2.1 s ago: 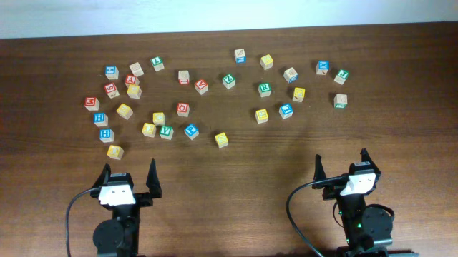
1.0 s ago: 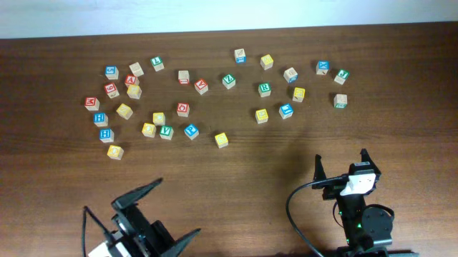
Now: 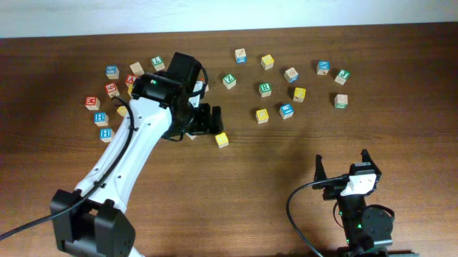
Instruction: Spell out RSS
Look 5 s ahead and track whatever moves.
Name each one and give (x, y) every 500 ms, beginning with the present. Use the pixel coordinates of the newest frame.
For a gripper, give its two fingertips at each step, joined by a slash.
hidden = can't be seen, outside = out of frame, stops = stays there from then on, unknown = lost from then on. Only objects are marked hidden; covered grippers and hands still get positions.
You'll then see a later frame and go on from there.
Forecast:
robot's left gripper: (186, 131)/(220, 129) (170, 129)/(205, 123) (120, 135)/(153, 120) (108, 129)/(141, 114) (104, 123)/(136, 107) (167, 118)/(199, 114) (195, 132)/(226, 129) (187, 137)/(219, 128) (103, 158)/(134, 137) (94, 143)/(124, 122) (116, 116)/(147, 99)

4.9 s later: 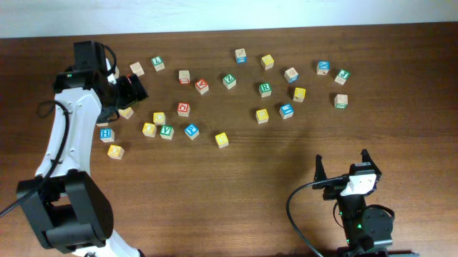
green R block: (265, 89) (265, 89) (265, 89) (265, 89) (265, 89) (265, 89) hidden hidden hidden (223, 149) hidden
robot's left gripper: (112, 109)/(143, 93) (138, 142)/(171, 130) (131, 127)/(164, 115) (113, 135)/(149, 120) stops
robot's right gripper: (319, 156)/(356, 152) (319, 156)/(357, 152) (318, 156)/(355, 152) (322, 135)/(363, 125) (282, 101)/(311, 96) (262, 70)/(295, 66) (255, 84)/(272, 81) (257, 91)/(267, 89) (262, 85)/(266, 85) (214, 132)/(217, 131) (236, 142)/(237, 142)

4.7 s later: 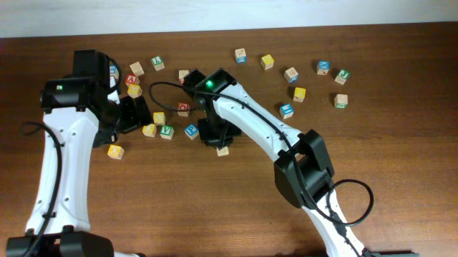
green R block: (223, 149) hidden hidden hidden hidden (212, 164) (215, 168) (218, 172) stops
robot's right gripper: (218, 146)/(221, 146) (250, 136)/(251, 136) (243, 149)/(243, 149) (216, 169)/(218, 169) (206, 164)/(217, 164) (205, 153)/(219, 163) (208, 162)/(219, 169) (212, 173)/(219, 173) (208, 175)/(216, 175) (203, 167)/(222, 166) (210, 140)/(227, 131)

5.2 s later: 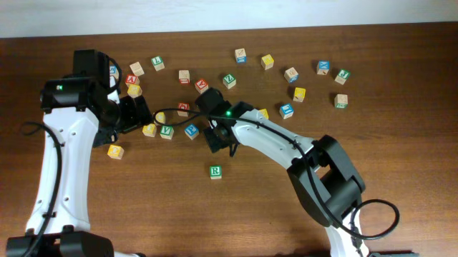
yellow S block: hidden hidden (243, 168) (235, 172) hidden hidden (231, 172) stops
robot's left gripper: (113, 135)/(149, 120) (113, 135)/(149, 120) (113, 135)/(149, 120) (113, 135)/(149, 120) (113, 135)/(149, 120) (113, 135)/(149, 120) (113, 135)/(149, 120) (113, 135)/(149, 120) (113, 134)/(149, 118) (107, 140)/(141, 121) (92, 95)/(118, 74)
robot's right gripper: (212, 143)/(227, 136) (218, 142)/(226, 139) (239, 160)/(246, 158) (226, 175)/(233, 174) (227, 174)/(235, 174) (223, 174)/(233, 174) (233, 130)/(249, 131) (244, 115)/(275, 114) (241, 116)/(271, 116) stops

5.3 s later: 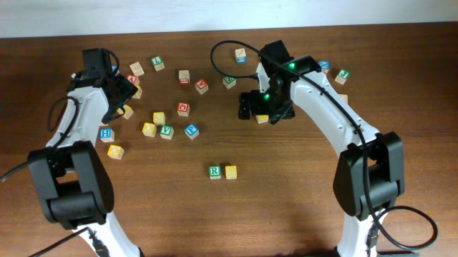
yellow S block: (125, 111) (125, 111) hidden (119, 95) (247, 156) (247, 156) hidden hidden hidden hidden (248, 169)
robot's left gripper: (106, 110)/(125, 89) (116, 116)/(127, 105) (118, 116)/(125, 109) (112, 97)/(118, 91) (240, 151)/(249, 150) (242, 154)/(250, 153) (255, 165)/(264, 165) (251, 167)/(259, 167) (247, 168)/(255, 167) (242, 171)/(253, 170) (243, 164)/(258, 163)
robot's right gripper: (241, 116)/(271, 116) (241, 116)/(271, 116) (241, 116)/(271, 116) (241, 116)/(271, 116) (242, 116)/(272, 116) (241, 119)/(271, 120) (315, 108)/(343, 124) (322, 110)/(353, 127) (324, 114)/(356, 132) stops

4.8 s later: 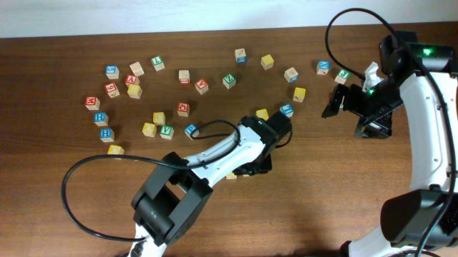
robot's left gripper: (241, 170)/(255, 170) (223, 124)/(240, 123) (160, 120)/(160, 120) (158, 163)/(158, 163) (184, 165)/(184, 165) (194, 169)/(194, 169) (202, 171)/(202, 171) (202, 171)/(202, 171) (207, 172)/(207, 172) (209, 172)/(209, 172) (203, 172)/(203, 172)
robot's right gripper: (323, 116)/(357, 133) (323, 121)/(357, 135) (322, 136)/(322, 136) (307, 161)/(307, 161) (278, 154)/(278, 154) (261, 170)/(261, 170) (254, 170)/(254, 170) (249, 166)/(249, 166) (251, 173)/(251, 173) (249, 175)/(250, 175) (258, 170)/(258, 170)

